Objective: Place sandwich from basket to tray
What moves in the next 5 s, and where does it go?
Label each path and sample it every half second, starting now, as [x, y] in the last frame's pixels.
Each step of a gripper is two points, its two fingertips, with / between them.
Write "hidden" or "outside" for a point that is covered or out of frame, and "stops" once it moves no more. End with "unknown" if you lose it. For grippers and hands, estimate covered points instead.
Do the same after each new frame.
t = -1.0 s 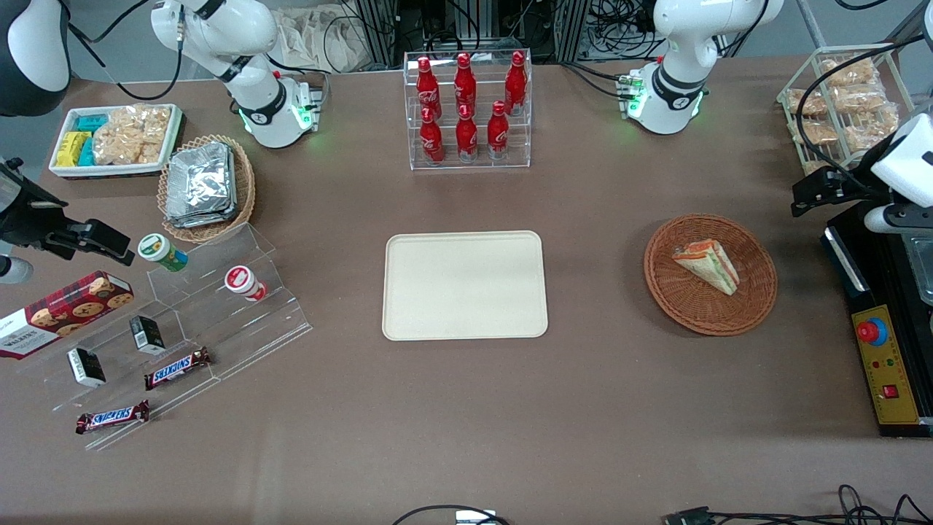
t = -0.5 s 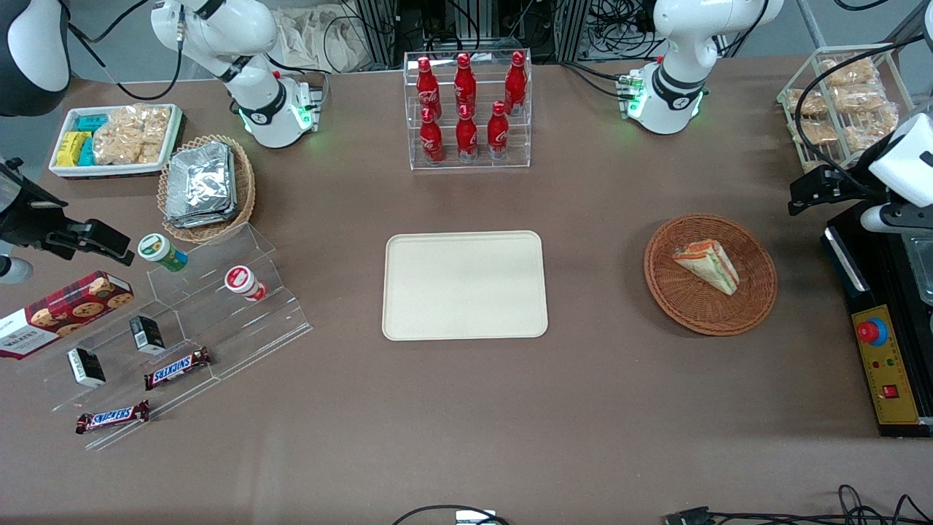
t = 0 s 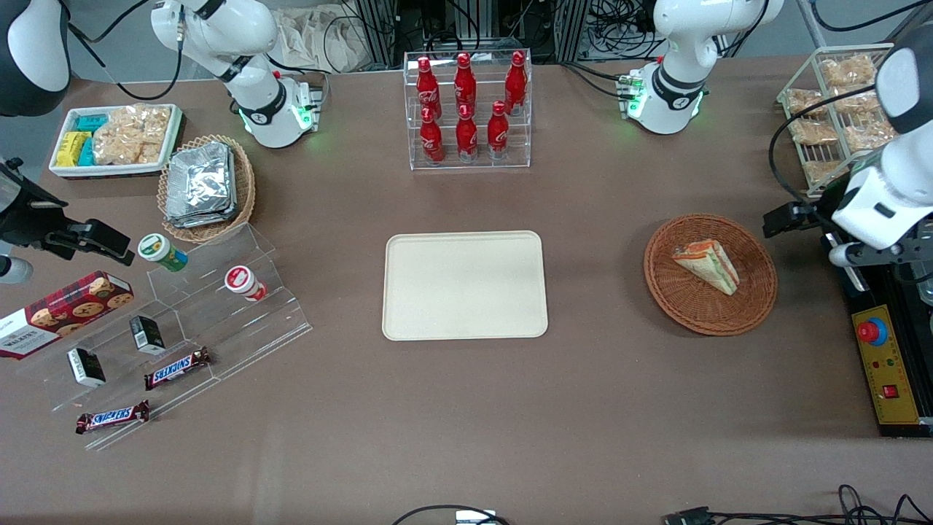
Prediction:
wrapped triangular sandwich: [709, 265] [709, 265] [709, 265] [709, 265] [709, 265] [709, 265] [718, 267] [731, 270] [673, 276] [630, 280] [573, 271]
gripper: [768, 233]/[821, 228] [740, 257]/[783, 243] [725, 262]/[761, 241] [709, 268]/[740, 245] [698, 268]/[727, 245] [693, 267]/[720, 246] [700, 264]/[712, 255] [724, 261]/[732, 256] [662, 258]/[672, 255] [616, 260]/[625, 258] [565, 249]/[574, 250]

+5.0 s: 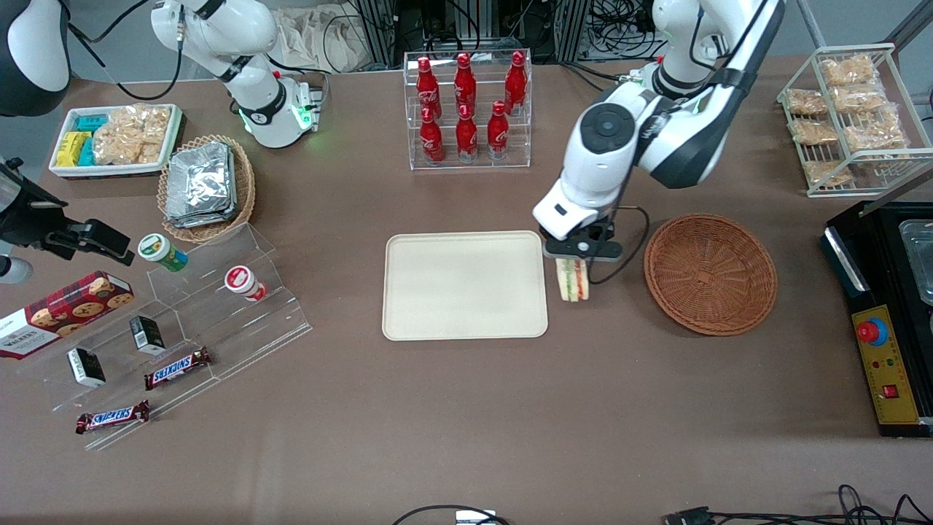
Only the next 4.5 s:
wrapped triangular sandwich: [573, 271] [532, 264] [520, 263] [512, 265] [512, 265] hidden [512, 265] stops
gripper: [565, 249]/[574, 250] [528, 242]/[535, 243] [517, 246]/[524, 247] [510, 253]/[517, 254] [498, 252]/[525, 256] [502, 270]/[541, 272] [548, 303]/[592, 295] [607, 319]/[651, 306] [674, 296]/[723, 288] [738, 266]/[793, 263]

